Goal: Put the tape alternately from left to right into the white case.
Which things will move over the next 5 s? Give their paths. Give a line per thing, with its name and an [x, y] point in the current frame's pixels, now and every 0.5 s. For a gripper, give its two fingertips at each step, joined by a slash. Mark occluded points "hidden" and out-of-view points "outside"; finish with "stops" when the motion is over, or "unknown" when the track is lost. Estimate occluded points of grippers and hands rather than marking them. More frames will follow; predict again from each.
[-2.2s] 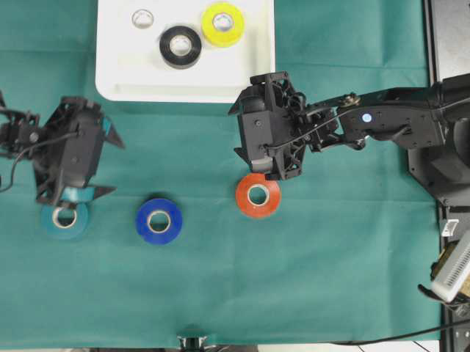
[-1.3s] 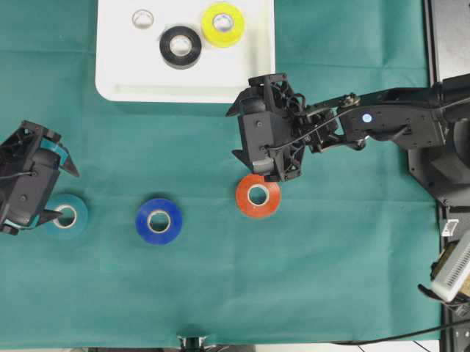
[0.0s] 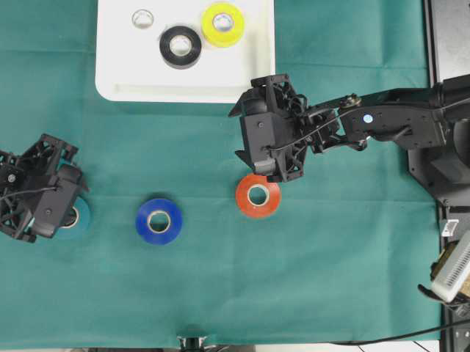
teal tape roll: [68, 217] [75, 221] [79, 225] [86, 226] [101, 197] [124, 141] [135, 86] [137, 70] [134, 69] [137, 62] [137, 62]
robot's left gripper: [88, 186]/[73, 217] [84, 200]/[79, 210] [90, 206]/[85, 216] [94, 210]/[89, 220] [110, 182]/[106, 193] [127, 124]/[126, 135] [135, 62]/[137, 73] [137, 40]/[140, 51] [130, 36]/[138, 65] [128, 25]/[141, 72] [132, 32]/[143, 81]

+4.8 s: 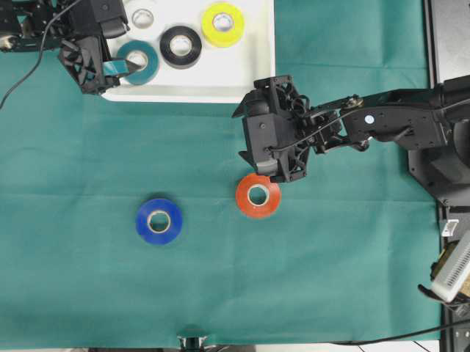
red tape roll: [258, 195] [258, 195] [258, 195] [258, 195] [258, 195] [258, 195] [258, 195] [258, 195] [258, 196] [253, 195] [249, 178]
robot's left gripper: [128, 24]/[141, 71] [139, 55]/[145, 106] [146, 104]/[141, 155] [144, 119]/[137, 170] stops
robot's right gripper: [241, 159]/[238, 113] [241, 159]/[238, 113] [242, 159]/[239, 113] [242, 160]/[239, 114] [254, 185]/[249, 139] [260, 193]/[254, 148] [258, 204]/[251, 159] [252, 206]/[245, 162] [250, 196]/[246, 173] [248, 187]/[247, 182] [250, 176]/[249, 170]

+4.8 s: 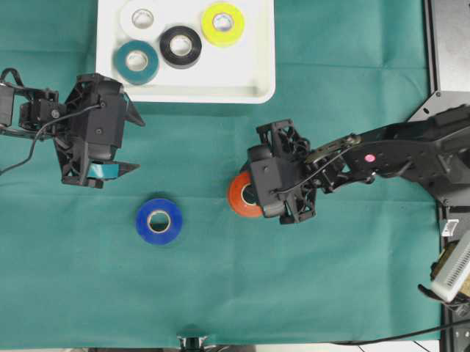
red tape roll: [250, 194] [247, 157] [243, 120] [242, 89] [240, 68] [233, 66] [227, 66] stops
robot's right gripper: [247, 184]/[247, 179] [249, 168]/[249, 162] [241, 110]/[242, 105] [242, 71]/[243, 66] [242, 53]/[244, 48] [238, 54]/[240, 48] [233, 73]/[246, 30] [232, 76]/[245, 33] [226, 105]/[234, 60] [225, 143]/[226, 97] [229, 157]/[228, 111]

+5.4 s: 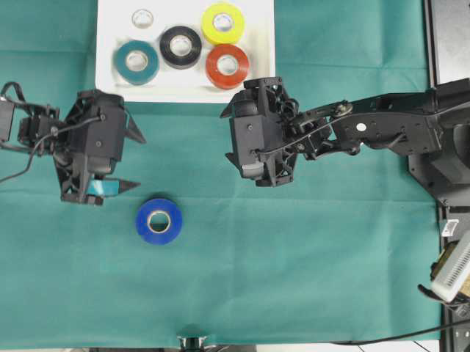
blue tape roll: [159, 221] [159, 221] [159, 221] [159, 221] [158, 220] [157, 220] [158, 212] [164, 169] [168, 98] [176, 42] [178, 20]
robot's left gripper: [145, 136]/[137, 187] [143, 166]/[138, 217] [158, 175]/[154, 224] [163, 179]/[160, 226] [163, 182]/[161, 227] [160, 197]/[159, 210] [162, 196]/[161, 210] [169, 152]/[169, 166] [168, 81]/[171, 94] [170, 13]/[176, 24] outside/[180, 8]

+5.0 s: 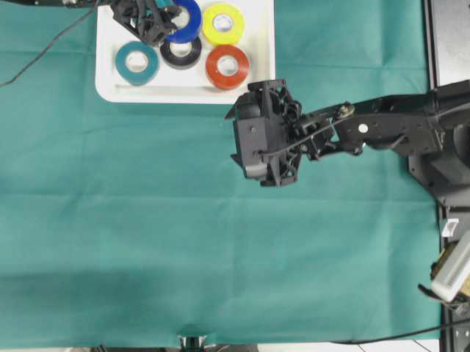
blue tape roll: [178, 20] [183, 11] stops
robot's left gripper: outside/[180, 8] outside/[186, 24] [158, 2]/[180, 42] [164, 56]/[176, 102] [162, 103]/[166, 152] [159, 115]/[161, 163] [154, 115]/[156, 163] [145, 110]/[146, 161] [122, 105]/[123, 157] [101, 98]/[101, 151] [82, 94]/[81, 148]
robot's right gripper: [232, 160]/[231, 115] [233, 160]/[231, 115] [233, 160]/[231, 115] [233, 160]/[231, 115] [233, 160]/[231, 115] [234, 161]/[232, 115] [234, 160]/[232, 115] [246, 156]/[245, 109] [261, 149]/[261, 102] [275, 146]/[275, 97] [291, 144]/[292, 95]

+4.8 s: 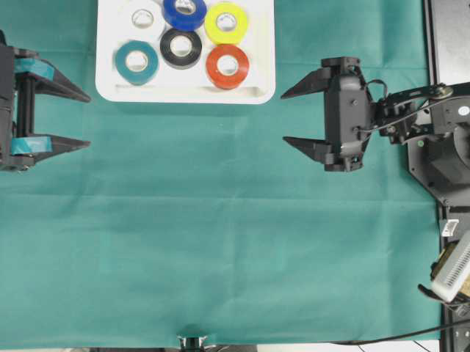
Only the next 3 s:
robot's left gripper: [89, 95]/[88, 149] [64, 90]/[64, 145] [33, 85]/[31, 141] [29, 85]/[27, 141] [26, 87]/[23, 142] [22, 88]/[19, 144] [22, 88]/[19, 144]
robot's right gripper: [285, 143]/[287, 95] [304, 143]/[305, 94] [322, 144]/[324, 96] [344, 137]/[347, 89] [349, 139]/[352, 91] stops

